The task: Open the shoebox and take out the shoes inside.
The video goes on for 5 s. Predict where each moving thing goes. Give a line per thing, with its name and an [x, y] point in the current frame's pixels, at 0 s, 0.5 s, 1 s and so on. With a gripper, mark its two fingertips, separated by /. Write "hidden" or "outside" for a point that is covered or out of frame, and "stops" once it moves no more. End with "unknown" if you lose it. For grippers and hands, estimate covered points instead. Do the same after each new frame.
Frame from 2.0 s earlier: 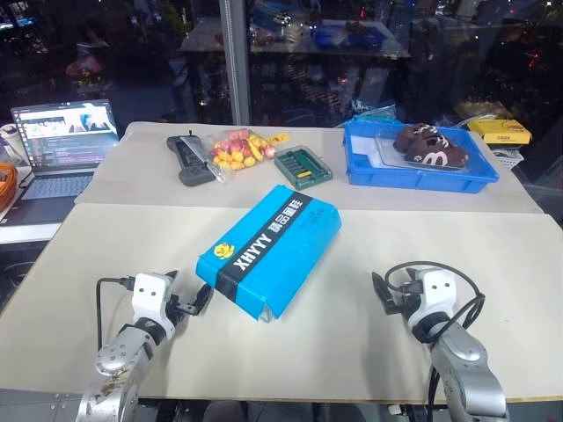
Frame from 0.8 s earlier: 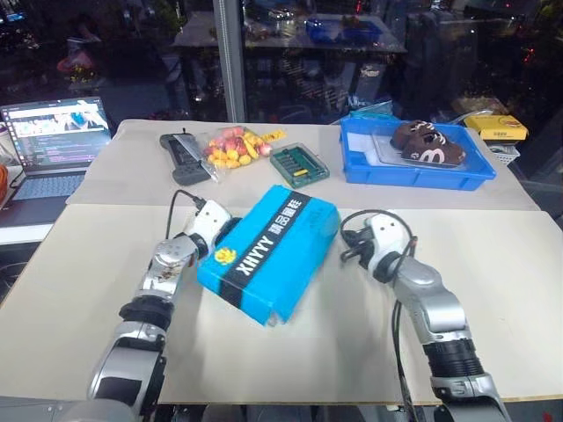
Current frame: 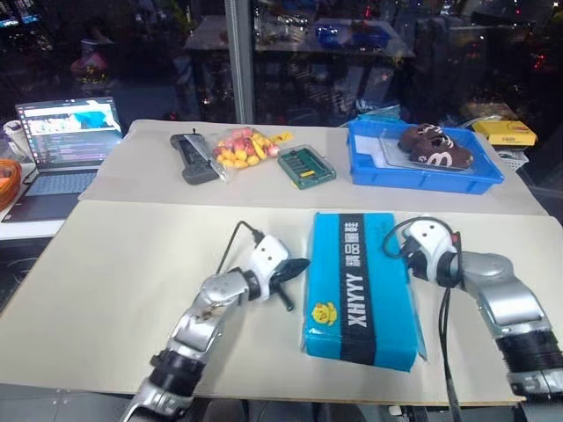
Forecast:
turquoise shoebox: [362, 289] [369, 289] [369, 289] [338, 273] [307, 257] [281, 259] [286, 263] [291, 267] [294, 270] [294, 270] [286, 267]
left gripper: [311, 262]/[291, 309] [299, 255]/[281, 297] [226, 207]/[238, 232] [201, 173]/[215, 206] [175, 139]/[191, 179] [162, 122]/[178, 168] [179, 144]/[192, 190] [197, 167]/[207, 211] [214, 177]/[223, 219] [209, 184]/[223, 227] [204, 185]/[220, 227]
right gripper: [398, 273]/[396, 248] [437, 266]/[425, 236] [499, 294]/[470, 265] [399, 263]/[382, 244] [299, 233]/[294, 223] [241, 218]/[244, 214] [281, 221]/[287, 214] [321, 225]/[329, 213] [340, 237]/[347, 230] [328, 247]/[332, 244] [314, 228]/[317, 224]

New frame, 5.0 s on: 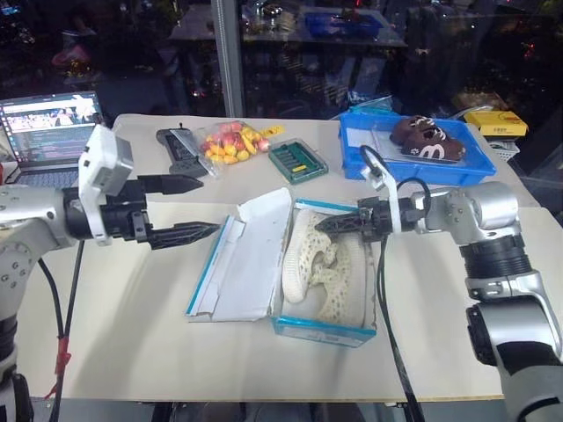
turquoise shoebox: [286, 267] [283, 244] [270, 258] [278, 251] [272, 251] [271, 251] [271, 251] [274, 250] [274, 250] [273, 253] [271, 258]
cream patterned shoe: [305, 254] [298, 225] [293, 244] [378, 132] [422, 197] [426, 216] [420, 222] [419, 223] [419, 223] [423, 225] [429, 228]
cream patterned shoe: [342, 282] [327, 261] [320, 266] [317, 258] [312, 257] [311, 257] [311, 257] [314, 256] [315, 256] [329, 239] [352, 210]
left gripper: [204, 185]/[220, 227] [208, 178]/[223, 221] [211, 176]/[225, 219] [215, 179]/[228, 223] [226, 183]/[238, 226] [228, 184]/[239, 227] [227, 185]/[239, 228] [230, 187]/[242, 230] [228, 189]/[241, 232] [229, 187]/[242, 230] [231, 185]/[244, 228]
right gripper: [314, 228]/[317, 224] [310, 197]/[312, 193] [308, 228]/[311, 225] [398, 102]/[401, 98] [428, 182]/[430, 176] [413, 203]/[418, 187] [377, 208]/[390, 179] [306, 258]/[312, 226] [291, 263]/[295, 249] [306, 229]/[313, 217] [333, 180]/[343, 165]

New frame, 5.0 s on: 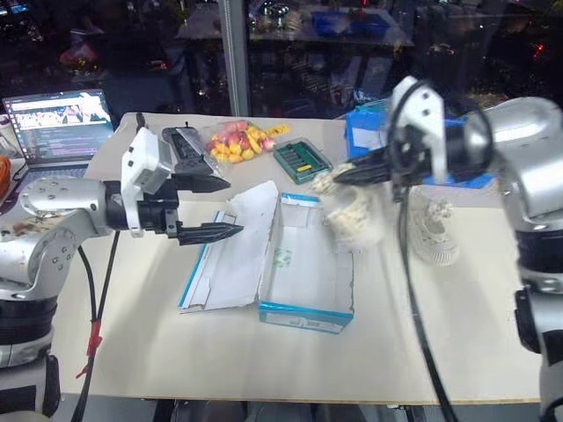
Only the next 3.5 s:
cream patterned shoe: [429, 228] [424, 225] [430, 225] [435, 224] [448, 222] stops
cream patterned shoe: [352, 210] [384, 236] [399, 236] [402, 227] [398, 222] [365, 214] [377, 220] [384, 223]
left gripper: [231, 185]/[244, 228] [240, 184]/[252, 228] [241, 186]/[252, 229] [243, 187]/[254, 230] [242, 188]/[253, 231] [239, 191]/[251, 233] [222, 177]/[232, 213] [179, 168]/[214, 188]
right gripper: [333, 180]/[343, 165] [368, 216]/[377, 206] [382, 225]/[387, 217] [387, 214]/[393, 208] [386, 211]/[392, 203] [352, 200]/[360, 191] [374, 199]/[391, 178] [391, 183]/[417, 162]

